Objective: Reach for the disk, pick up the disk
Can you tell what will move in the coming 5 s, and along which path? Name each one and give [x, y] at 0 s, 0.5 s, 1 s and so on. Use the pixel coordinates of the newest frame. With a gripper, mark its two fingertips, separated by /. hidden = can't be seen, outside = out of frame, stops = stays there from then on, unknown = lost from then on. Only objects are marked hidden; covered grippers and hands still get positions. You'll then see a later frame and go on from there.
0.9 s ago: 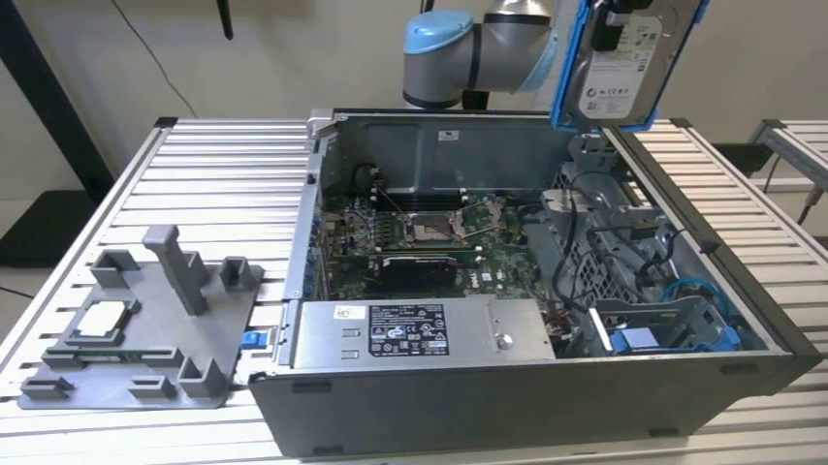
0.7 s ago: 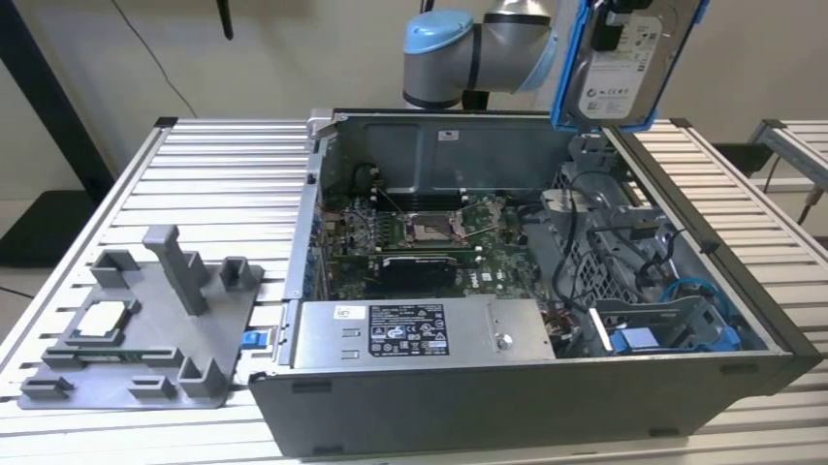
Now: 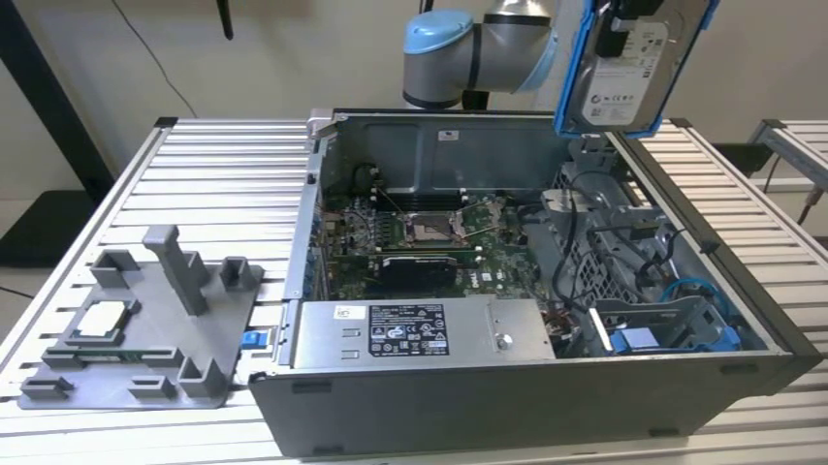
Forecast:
hard disk in blue caddy: [630, 57] [634, 61] [639, 66] [644, 71] [650, 77] [656, 83] [661, 89] [668, 98] [675, 107] [682, 116] [693, 129]
gripper: [612, 46]/[612, 46] [616, 50]/[616, 50] [620, 55]/[620, 55] [624, 60]/[624, 60] [629, 65]/[629, 65] [634, 71]/[634, 71] [638, 77]/[638, 77] [644, 85]/[644, 85] [650, 94]/[650, 94] [657, 104]/[657, 104] [667, 119]/[667, 119]

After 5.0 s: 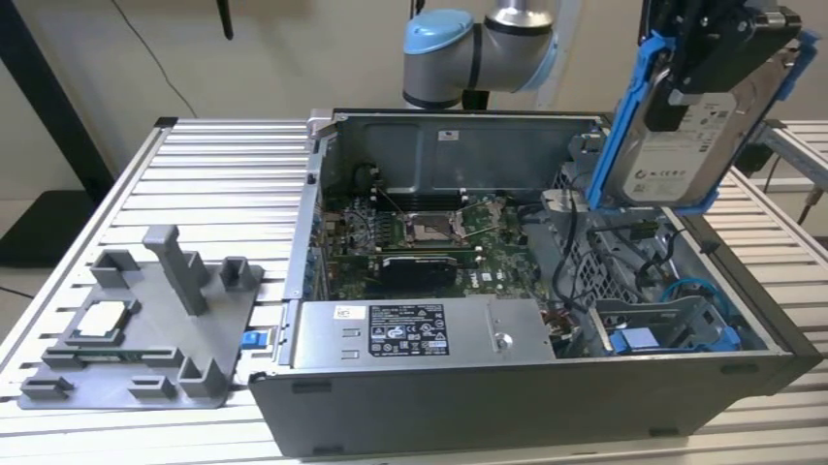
hard disk in blue caddy: [693, 129] [706, 144] [715, 159] [716, 167] [716, 174] [716, 181] [716, 188] [715, 201] [715, 213] [716, 220] [718, 225]
gripper: [667, 119]/[667, 119] [683, 134]/[683, 134] [691, 149]/[691, 149] [697, 161]/[697, 161] [693, 169]/[693, 169] [691, 171]/[691, 171] [694, 179]/[694, 179] [694, 193]/[694, 193] [694, 205]/[694, 205] [696, 215]/[696, 215] [697, 218]/[697, 218]

